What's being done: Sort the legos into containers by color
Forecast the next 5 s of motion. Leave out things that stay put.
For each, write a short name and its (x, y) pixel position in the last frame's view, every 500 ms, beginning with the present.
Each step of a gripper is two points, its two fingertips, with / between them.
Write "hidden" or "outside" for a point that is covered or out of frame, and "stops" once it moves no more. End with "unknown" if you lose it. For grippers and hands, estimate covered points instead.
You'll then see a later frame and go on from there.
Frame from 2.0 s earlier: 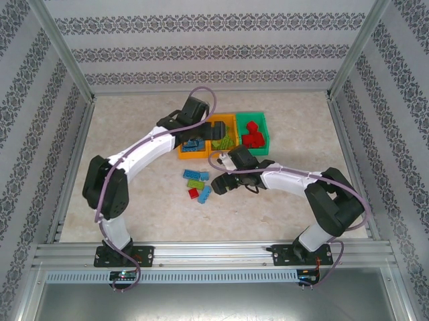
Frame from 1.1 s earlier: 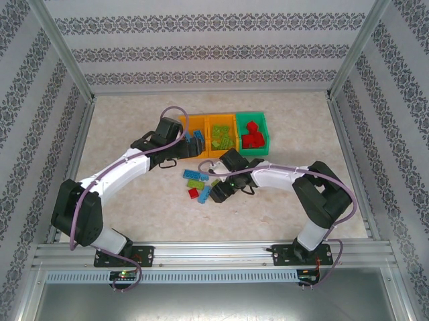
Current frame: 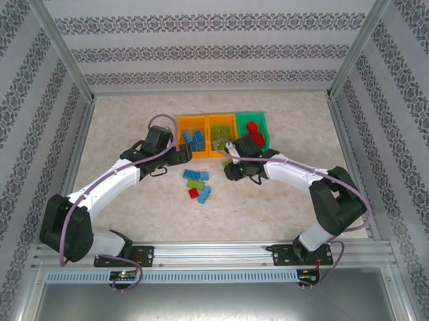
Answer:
lime green lego brick: (229, 165) hidden (220, 135) stops
light blue lego brick: (204, 195) (204, 195) (204, 195) (204, 195) hidden hidden hidden (209, 199) hidden hidden (188, 132)
robot's left gripper: (164, 157)/(187, 153) (164, 164)/(186, 160) (171, 173)/(194, 172) (188, 181)/(208, 187) (200, 190)/(217, 198) (202, 190)/(217, 197) (205, 193)/(216, 199) (211, 196)/(216, 199) (208, 169)/(214, 171) (195, 130)/(200, 130) (187, 127)/(202, 127)
robot's right gripper: (228, 173)/(234, 171) (223, 138)/(229, 138) (217, 133)/(229, 133) (224, 138)/(241, 139) (234, 141)/(251, 143) (238, 140)/(256, 143) (242, 139)/(259, 142) (244, 139)/(260, 143) (246, 143)/(263, 147) (241, 153)/(257, 155) (212, 178)/(228, 173)

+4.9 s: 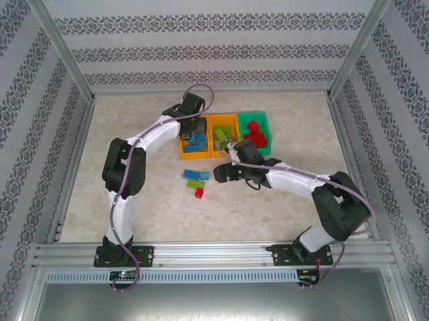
small red lego brick: (199, 193) hidden (199, 193) (199, 193) hidden hidden (226, 156) hidden hidden hidden hidden
robot's left gripper: (188, 127)/(201, 127) (173, 135)/(196, 134) (165, 152)/(188, 150) (164, 158)/(187, 155) (164, 158)/(186, 155) (164, 159)/(186, 156) (162, 163)/(184, 160) (171, 173)/(193, 175) (182, 178)/(203, 184) (195, 176)/(215, 179) (202, 175)/(221, 179)
robot's right gripper: (217, 173)/(233, 169) (198, 195)/(212, 183) (197, 204)/(208, 190) (193, 203)/(204, 189) (193, 201)/(200, 192) (197, 199)/(201, 193) (221, 159)/(227, 156) (247, 128)/(253, 129) (244, 130)/(256, 133) stops

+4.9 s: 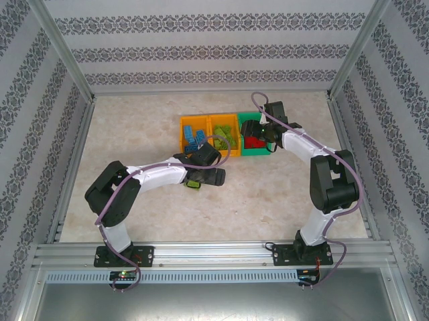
robot's left gripper: (201, 175)/(220, 178) (200, 175)/(219, 179) (188, 175)/(208, 178) (198, 173)/(217, 177) (204, 174)/(217, 176) (206, 175)/(214, 177) (204, 168)/(212, 169) (194, 142)/(203, 143) (185, 131)/(197, 131) (166, 130)/(188, 128) (143, 150)/(165, 144)
robot's right gripper: (244, 130)/(259, 133) (245, 130)/(259, 133) (246, 130)/(260, 134) (246, 130)/(260, 134) (247, 130)/(261, 133) (250, 128)/(264, 132) (250, 130)/(264, 134) (250, 130)/(264, 135) (227, 146)/(241, 143) (197, 182)/(207, 170) (191, 192)/(198, 181)

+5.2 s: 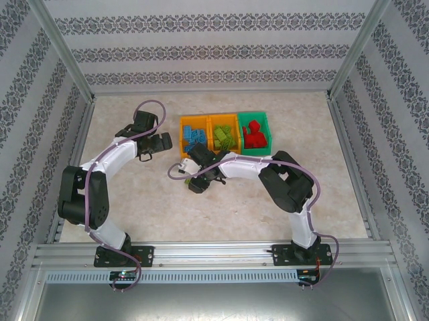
long blue lego brick: (187, 167) (187, 167) (187, 167) hidden hidden hidden hidden hidden hidden hidden (195, 138)
long lime green lego brick: (192, 185) (208, 146) (219, 132) (223, 134) stops
robot's left gripper: (143, 149)/(166, 144) (150, 155)/(172, 150) (171, 162)/(193, 162) (175, 162)/(197, 164) (177, 164)/(198, 169) (181, 165)/(194, 168) (177, 145)/(191, 147) (190, 133)/(204, 136) (180, 128)/(203, 132) (128, 149)/(153, 149) (120, 153)/(144, 152)
robot's right gripper: (194, 188)/(198, 180) (207, 157)/(211, 153) (221, 131)/(226, 129) (220, 132)/(233, 130) (220, 127)/(235, 126) (226, 128)/(241, 128) (247, 137)/(267, 136) (267, 140)/(290, 141) (276, 147)/(299, 148) (280, 146)/(303, 147) (277, 147)/(299, 147)

